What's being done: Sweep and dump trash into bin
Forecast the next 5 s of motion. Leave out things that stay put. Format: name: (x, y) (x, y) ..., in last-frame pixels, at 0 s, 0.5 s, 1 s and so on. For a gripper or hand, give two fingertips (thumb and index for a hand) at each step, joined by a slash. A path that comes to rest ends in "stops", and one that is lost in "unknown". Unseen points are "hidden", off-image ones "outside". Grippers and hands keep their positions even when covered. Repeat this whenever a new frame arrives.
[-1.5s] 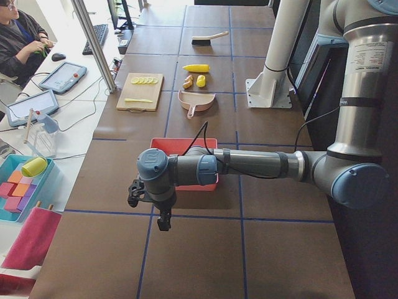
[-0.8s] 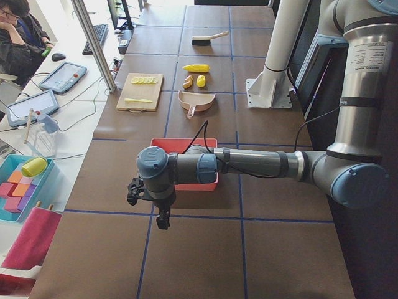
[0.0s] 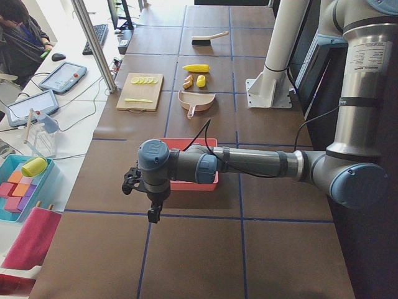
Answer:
robot's left gripper: (157, 218)/(165, 196) (148, 199)/(158, 179) (143, 171)/(155, 155) (148, 138)/(162, 126) (152, 129)/(167, 119) (154, 124)/(170, 115) (155, 123)/(171, 114) (156, 124)/(171, 115) (156, 124)/(172, 115) (156, 124)/(172, 115) (160, 121)/(176, 113)
robot's right gripper: (197, 1)/outside outside (194, 2)/outside (193, 10)/(193, 5) (195, 18)/(195, 13) (205, 30)/(206, 25) (213, 40)/(213, 34) (216, 40)/(217, 34) stops

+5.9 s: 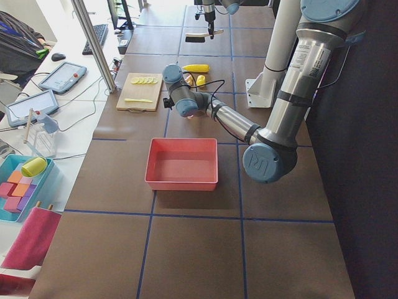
hand brush with black bristles: (202, 37) (201, 38) (200, 39) (200, 40) (200, 41) (200, 42) (200, 42) (200, 42) (201, 44) (203, 47) (204, 52)
robot's left gripper: (173, 109)/(189, 105) (177, 104)/(193, 102) (182, 104)/(198, 103) (187, 107)/(203, 106) (186, 108)/(201, 109) (185, 111)/(200, 112) (190, 115)/(202, 116) (189, 117)/(197, 118) (188, 118)/(193, 118) stops
robot's right gripper: (213, 39)/(213, 37) (211, 41)/(211, 39) (211, 42)/(211, 40) (210, 42)/(211, 41) (211, 43)/(211, 41) (211, 44)/(211, 42) (211, 44)/(211, 42) (211, 44)/(211, 42) (211, 45)/(211, 43) (214, 48)/(214, 46) (216, 54)/(216, 52)

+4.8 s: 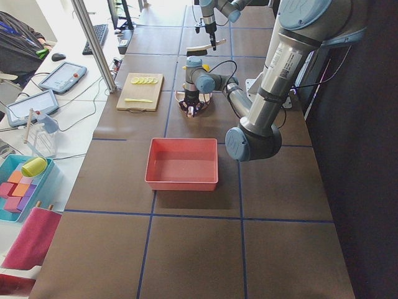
hand brush with black bristles: (204, 49) (203, 56) (203, 63) (202, 69) (201, 74) (201, 78) (199, 80) (195, 81) (190, 81) (186, 81) (196, 77)
yellow toy corn cob: (196, 68) (196, 71) (195, 74) (196, 78) (196, 84) (197, 89) (198, 91) stops
tan toy ginger root: (188, 82) (187, 84) (186, 86) (185, 88) (184, 91) (183, 93) (184, 94) stops
robot's right gripper: (215, 50)/(215, 48) (216, 57)/(216, 55) (215, 66)/(215, 64) (214, 69)/(214, 66) (216, 71)/(215, 69) (216, 78)/(216, 76) (215, 81)/(215, 78) (211, 88)/(211, 85) (207, 89)/(207, 87) (202, 84)/(202, 82) (207, 69)/(208, 67)

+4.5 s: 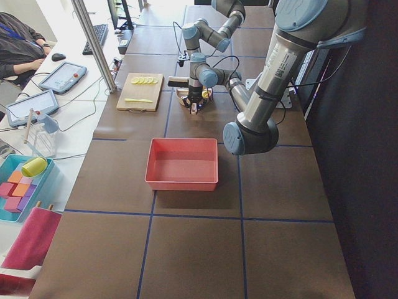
hand brush with black bristles: (185, 82) (196, 77) (206, 72) (212, 71) (213, 72) (212, 74) (210, 76) (205, 72) (201, 69) (200, 67) (198, 65)
robot's right gripper: (202, 84)/(202, 82) (207, 70)/(207, 68) (217, 66)/(217, 64) (224, 70)/(224, 68) (222, 75)/(222, 72) (221, 77)/(221, 74) (220, 77)/(220, 74) (219, 76)/(218, 73) (214, 71)/(214, 68) (212, 68)/(212, 65) (211, 66)/(210, 64)

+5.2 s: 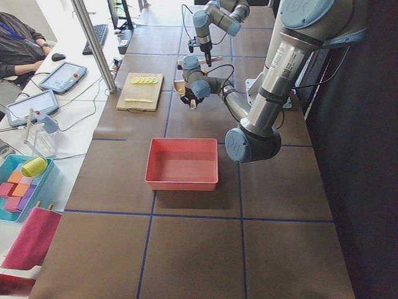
hand brush with black bristles: (198, 64) (197, 59) (196, 53) (196, 50) stops
beige dustpan: (192, 92) (181, 88) (171, 85) (165, 85) (165, 90) (164, 96) (165, 108) (167, 123) (169, 138) (172, 154) (174, 164)
yellow toy corn cob: hidden hidden hidden (168, 78) (168, 81) (167, 84) (168, 95) (170, 109) (171, 123) (175, 138) (178, 149)
tan toy ginger root: (183, 90) (175, 88) (166, 86) (161, 87) (162, 93) (162, 98) (164, 111) (167, 127) (169, 144) (173, 160) (175, 170)
yellow lumpy toy potato: hidden hidden hidden hidden hidden hidden hidden hidden (186, 133) (189, 142) (192, 154)
hand on the left: (42, 60)/(45, 62) (28, 47)/(30, 47) (14, 34)/(14, 32) (7, 27)/(6, 24) outside outside outside outside (39, 65)/(42, 66) stops
robot's left gripper: (191, 107)/(196, 107) (187, 104)/(193, 103) (179, 100)/(185, 98) (176, 97)/(182, 94) (180, 102)/(186, 99) (179, 107)/(185, 104) (182, 110)/(188, 107) (185, 126)/(191, 122) (189, 153)/(196, 148) (195, 175)/(202, 171) (197, 190)/(204, 186)
robot's right gripper: (210, 66)/(210, 63) (208, 62)/(208, 59) (206, 55)/(206, 53) (205, 53)/(204, 51) (205, 53)/(204, 51) (205, 53)/(205, 51) stops

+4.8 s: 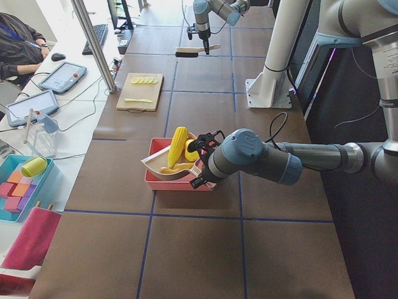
hand brush with black bristles: (195, 51) (196, 49) (197, 47) (198, 44) (201, 39) (204, 34) (207, 32) (207, 33) stops
beige dustpan: (174, 161) (174, 168) (174, 174) (174, 179) (172, 178) (170, 177) (169, 173) (172, 167) (172, 165) (172, 154) (172, 137)
yellow toy corn cob: (177, 146) (179, 153) (180, 159) (180, 164) (170, 162) (163, 161) (160, 162) stops
tan toy ginger root: (176, 168) (175, 172) (173, 176) (174, 177) (182, 167) hidden hidden (192, 155) stops
yellow lumpy toy potato: (192, 151) (192, 158) (193, 165) (193, 169) (190, 166) (188, 164) (187, 161) (186, 157) hidden hidden hidden
robot's left gripper: (197, 183)/(204, 178) (197, 195)/(204, 191) (195, 199)/(202, 196) (192, 194)/(199, 192) (188, 191)/(196, 190) (185, 188)/(193, 188) (184, 180)/(192, 180) (187, 172)/(195, 174) (186, 170)/(194, 172) (183, 166)/(192, 167) (186, 149)/(194, 150)
robot's right gripper: (208, 54)/(208, 51) (208, 54)/(207, 51) (209, 50)/(209, 48) (211, 46)/(210, 44) (212, 41)/(213, 39) (217, 36)/(217, 33) (219, 34)/(219, 31) (219, 36)/(219, 34) stops

